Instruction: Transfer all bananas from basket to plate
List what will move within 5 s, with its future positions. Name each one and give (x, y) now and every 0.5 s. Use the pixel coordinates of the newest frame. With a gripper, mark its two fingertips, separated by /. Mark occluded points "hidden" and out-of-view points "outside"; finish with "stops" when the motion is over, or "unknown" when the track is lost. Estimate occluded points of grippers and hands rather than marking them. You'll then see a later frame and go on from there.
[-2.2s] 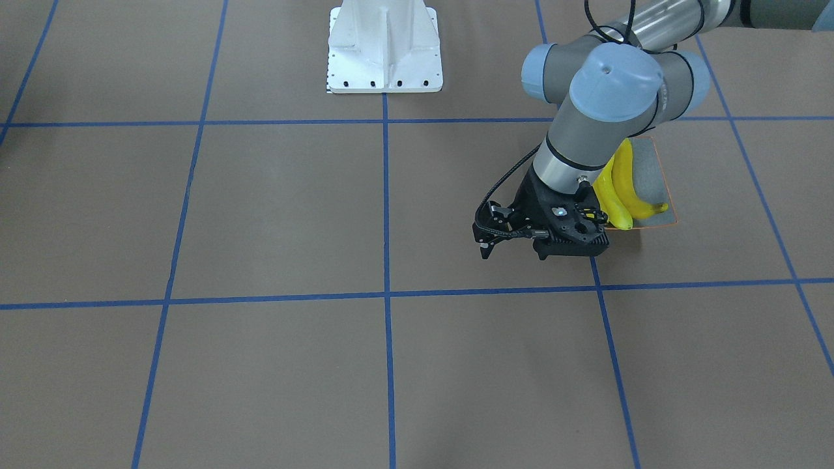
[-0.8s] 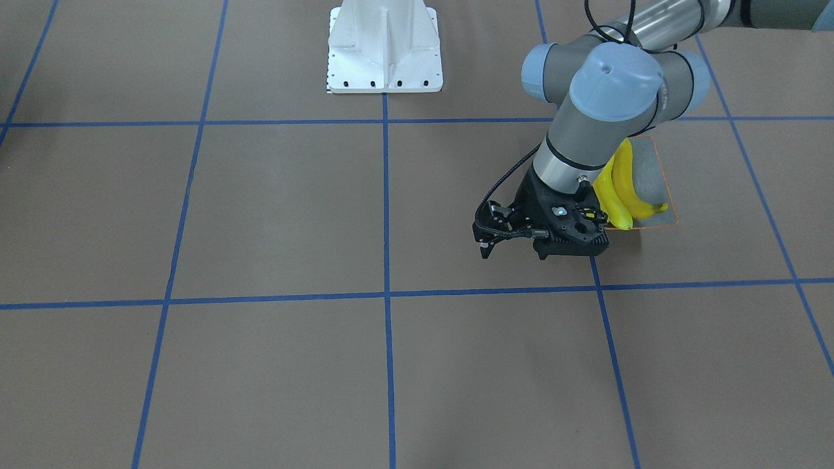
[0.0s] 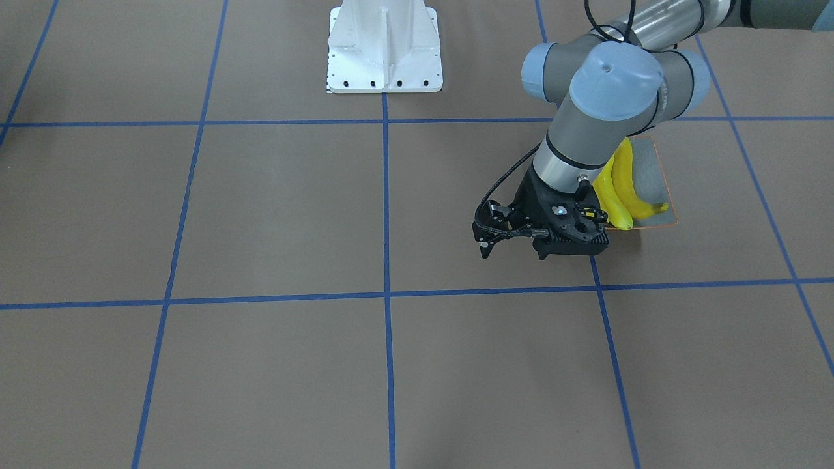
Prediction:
robot's left gripper: (538, 255)/(486, 253) (538, 255)/(485, 252) (539, 255)/(486, 252) (540, 255)/(488, 254) (542, 256)/(490, 254) (542, 255)/(491, 254) (544, 255)/(493, 254) (551, 255)/(500, 254) stops

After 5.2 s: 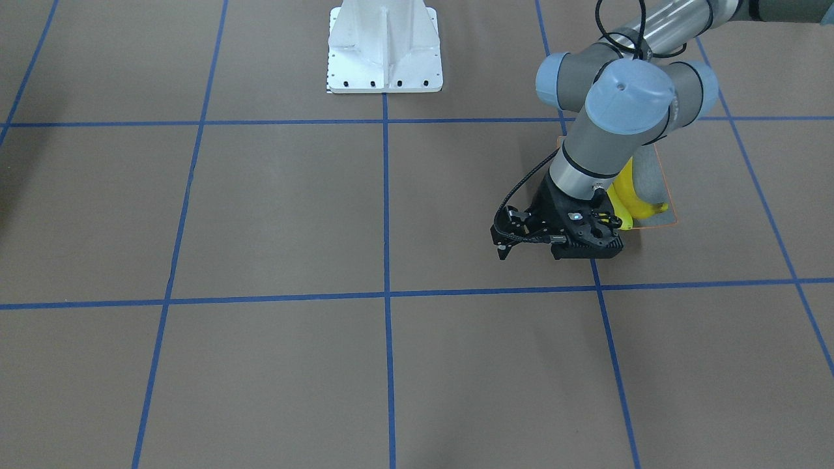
robot's left gripper: (553, 256)/(503, 255) (553, 256)/(503, 255) (553, 256)/(503, 255) (553, 256)/(503, 255) (553, 256)/(503, 256) (553, 256)/(503, 255) (553, 256)/(503, 256) (553, 256)/(503, 256) (551, 254)/(501, 255) (545, 253)/(496, 255) (534, 249)/(486, 251)

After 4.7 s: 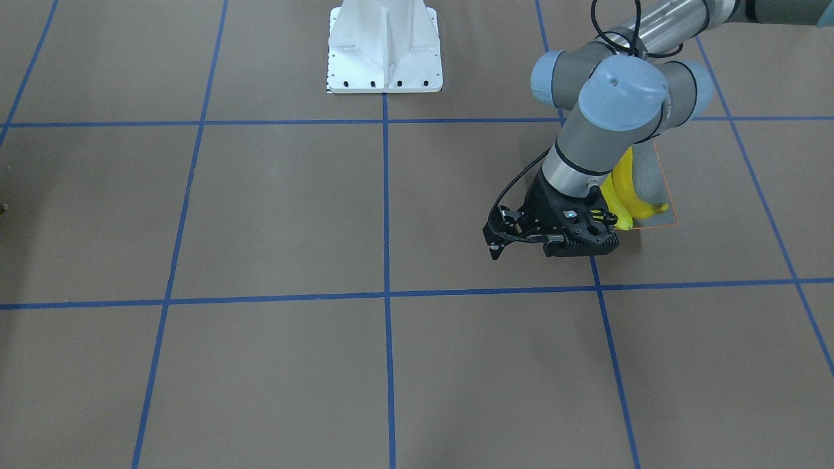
yellow banana: hidden hidden (42, 248) (75, 239) (116, 228) (154, 216) (183, 201) (213, 186) (232, 172) (249, 158) (266, 146)
robot's left gripper: (544, 253)/(495, 254) (523, 246)/(476, 249) (486, 232)/(442, 236) (436, 208)/(393, 207) (393, 182)/(347, 169) (360, 158)/(311, 138) (330, 136)/(278, 110) (341, 145)/(289, 117) (356, 156)/(305, 127) (355, 150)/(304, 119) (351, 144)/(301, 111)
robot's right gripper: outside outside outside outside (37, 233)/(33, 243) (94, 224)/(88, 233) (133, 210)/(125, 219) (161, 188)/(152, 198) (184, 176)/(175, 187) (203, 164)/(193, 175) (226, 147)/(215, 159)

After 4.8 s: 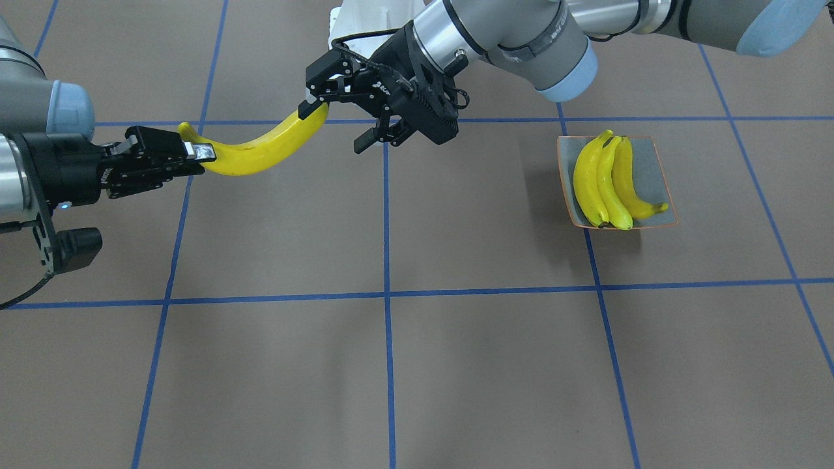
yellow banana: (261, 149) (276, 140) (280, 141) (278, 140) (271, 137) (267, 137) (269, 145) (307, 152) (402, 163) (498, 174) (568, 176)
robot's left gripper: (353, 147)/(303, 114) (343, 136)/(294, 103) (335, 132)/(286, 100) (328, 134)/(278, 103) (312, 130)/(275, 109) (298, 119)/(273, 107) (297, 117)/(275, 108) (316, 134)/(295, 127) (397, 186)/(379, 183) (500, 175)/(483, 176) (607, 144)/(594, 148)
robot's right gripper: (218, 151)/(208, 163) (233, 144)/(222, 156) (234, 143)/(223, 155) (234, 142)/(223, 154) (234, 142)/(223, 154) (234, 141)/(220, 157) (229, 132)/(204, 162) (196, 141)/(172, 172) (120, 215)/(73, 244) (67, 259)/(3, 280) (48, 264)/outside

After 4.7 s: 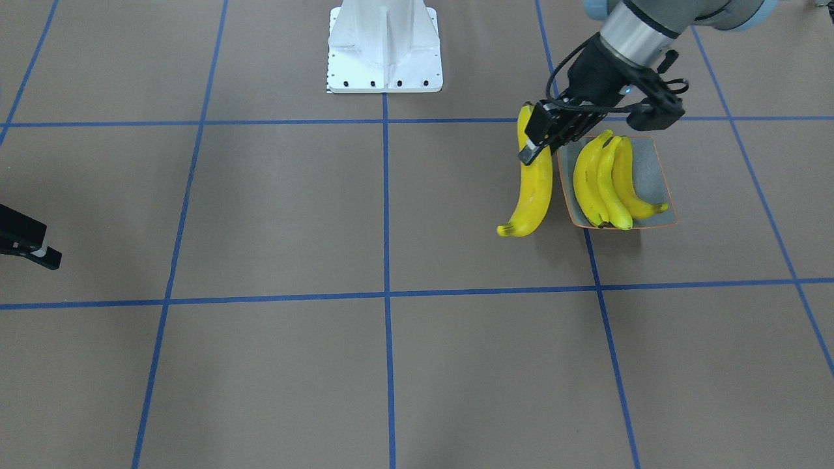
yellow banana: (533, 179) (589, 175) (645, 171) (684, 168) (673, 170) (662, 172) (654, 175) (647, 179) stops
robot's left gripper: (540, 160)/(525, 162) (638, 139)/(627, 146) (674, 134)/(669, 145) (677, 152)/(674, 164) (673, 155)/(669, 167) (656, 151)/(651, 163) (650, 150)/(645, 162) (649, 149)/(643, 164) (653, 140)/(641, 168) (671, 144)/(654, 169) (751, 159)/(710, 174)
robot's right gripper: (55, 262)/outside (42, 263)/outside (31, 259)/outside (35, 256)/outside (37, 255)/outside (37, 255)/outside (37, 255)/outside (37, 255)/outside (36, 255)/outside (7, 255)/outside outside

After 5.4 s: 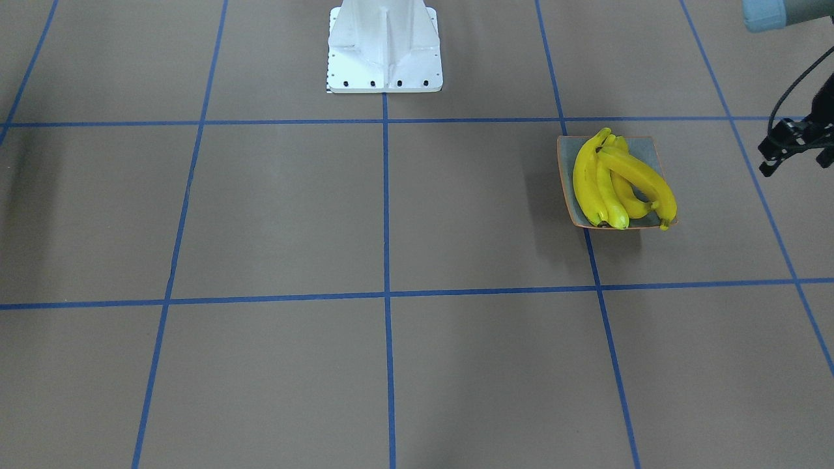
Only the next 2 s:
robot's left gripper: (816, 166)/(763, 173) outside outside stops

